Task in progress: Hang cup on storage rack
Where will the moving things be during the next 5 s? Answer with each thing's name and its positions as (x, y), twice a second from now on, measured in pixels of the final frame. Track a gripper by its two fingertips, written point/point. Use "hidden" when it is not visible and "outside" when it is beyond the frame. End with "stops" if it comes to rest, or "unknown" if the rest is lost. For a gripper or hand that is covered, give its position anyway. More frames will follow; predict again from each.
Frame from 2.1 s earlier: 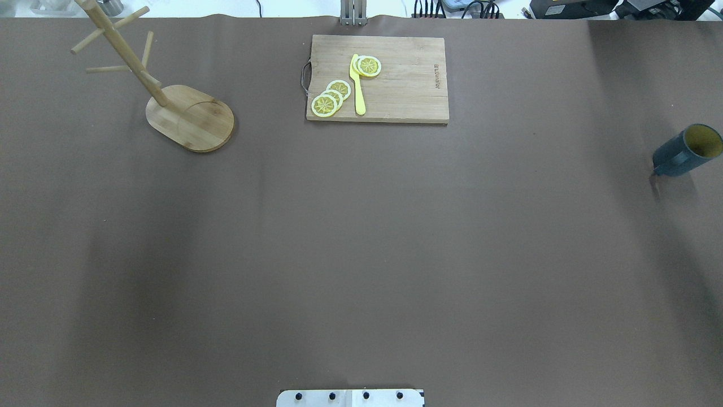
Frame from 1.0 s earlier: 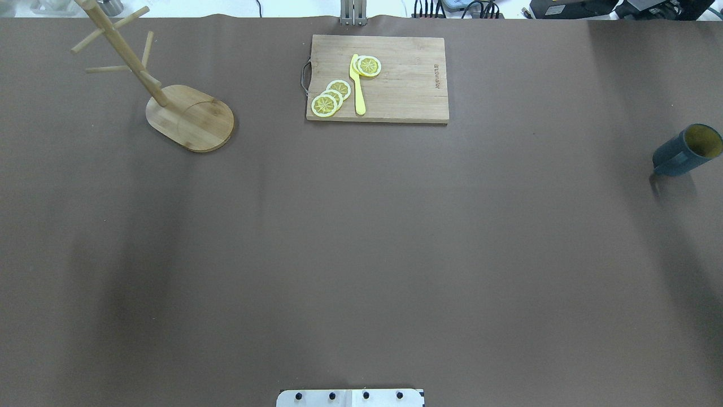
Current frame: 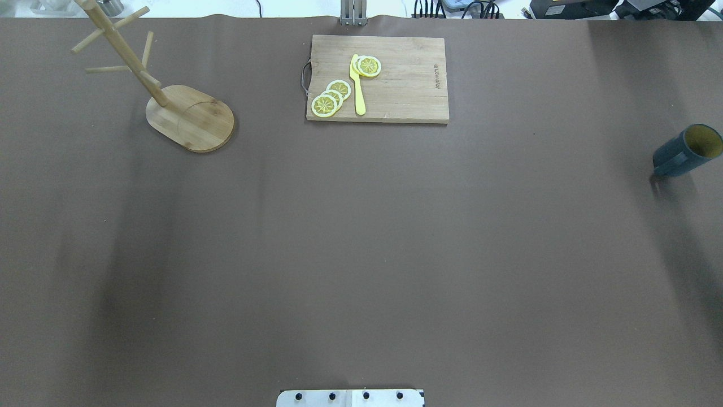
blue mug: (687, 150) (687, 150) (687, 150) (687, 150) (683, 140) (678, 128) (579, 146) (474, 165) (369, 184) (353, 190) (351, 193)
robot's right gripper: outside outside outside (715, 154)/outside (716, 156)/outside (706, 134)/(708, 134) (628, 122)/(629, 122) (483, 149)/(485, 149) (389, 181)/(391, 182) (370, 195)/(375, 195) (351, 169)/(389, 177)

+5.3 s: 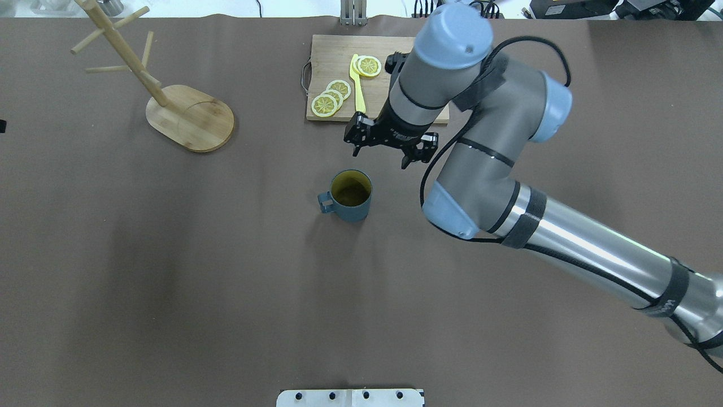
blue mug: (349, 196) (349, 196) (349, 196) (349, 196) (349, 196) (349, 196) (349, 196) (349, 196) (348, 193) (340, 171) (320, 143)
robot's left gripper: (23, 131)/(54, 130) (133, 143)/(163, 149) (244, 161)/(266, 174) (279, 173)/(297, 197) (296, 184)/(311, 214) (306, 180)/(321, 209) (312, 189)/(325, 215) (320, 199)/(332, 221) (325, 205)/(329, 213) (326, 199)/(330, 204) (282, 144)/(288, 146)
robot's right gripper: (388, 132)/(432, 145) (485, 104)/(528, 116) (525, 96)/(568, 107) (542, 94)/(585, 105) (545, 92)/(588, 103) (547, 88)/(590, 98) (548, 88)/(592, 98) (548, 89)/(592, 99) (547, 90)/(590, 99) (549, 87)/(592, 97) (557, 84)/(601, 95)

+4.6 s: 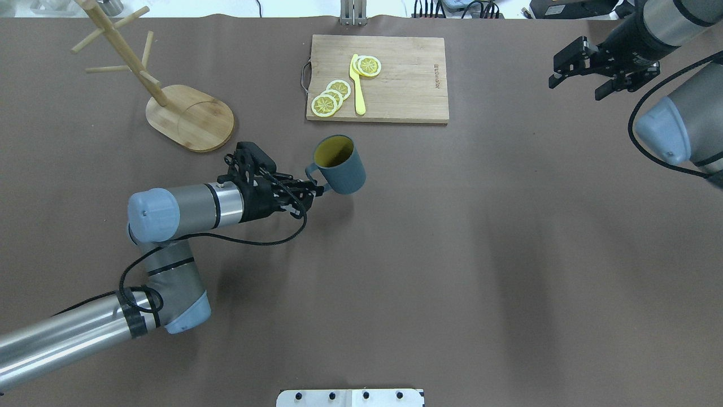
blue mug: (338, 165) (305, 126) (239, 54) (201, 24) (176, 23) (168, 22) (174, 19) (189, 20) (189, 16) (179, 5) (169, 5)
robot's left gripper: (320, 189)/(325, 194) (271, 130)/(276, 130) (246, 93)/(247, 87) (215, 54)/(210, 44) (189, 46)/(182, 36) (189, 46)/(182, 36) (193, 41)/(186, 31) (211, 46)/(204, 36) (208, 41)/(201, 31) (199, 25)/(192, 15) (190, 20)/(183, 10)
robot's right gripper: (551, 85)/(595, 96) (558, 85)/(602, 96) (560, 84)/(604, 95) (560, 85)/(605, 95) (556, 88)/(601, 97) (551, 91)/(596, 99) (547, 95)/(592, 103) (543, 99)/(588, 107) stops

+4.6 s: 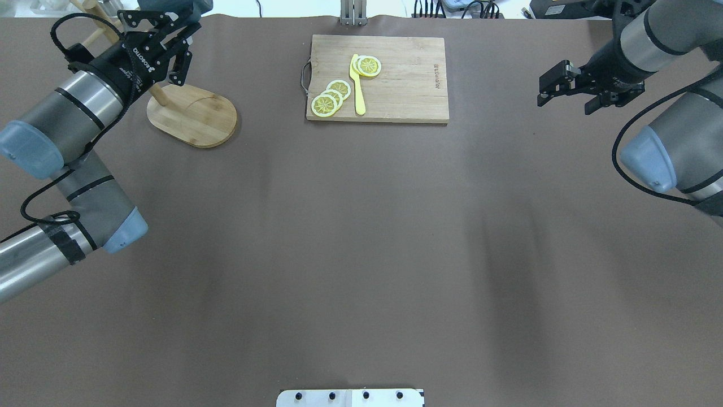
blue mug: (176, 2) (167, 6) (157, 9) (148, 12) (145, 16) (145, 24) stops
robot's left gripper: (197, 23)/(190, 13) (187, 18)/(180, 8) (177, 23)/(170, 14) (170, 36)/(163, 26) (166, 39)/(159, 30) (169, 53)/(149, 25) (152, 76)/(117, 32) (100, 123)/(81, 88) (48, 149)/(51, 133) outside/(21, 137) outside
robot's right gripper: (541, 102)/(586, 110) (542, 104)/(587, 111) (541, 105)/(586, 112) (540, 105)/(585, 112) (539, 106)/(584, 113) (538, 106)/(583, 113) (535, 108)/(580, 115) (540, 108)/(585, 115) (551, 101)/(596, 108) (577, 88)/(625, 94) (643, 94)/(695, 92)

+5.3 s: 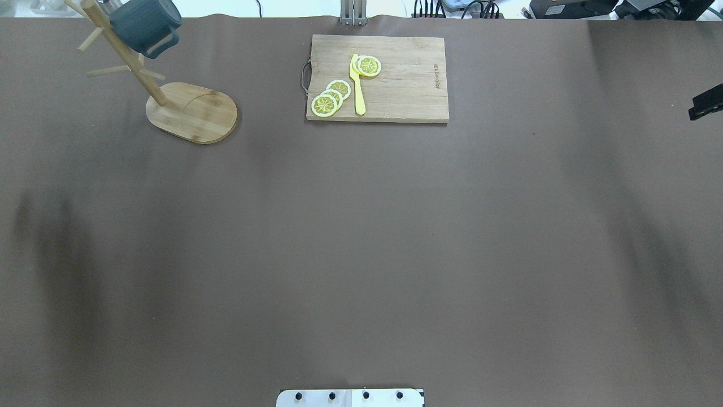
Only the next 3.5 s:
robot's right gripper: (693, 113)/outside outside outside outside outside outside outside outside

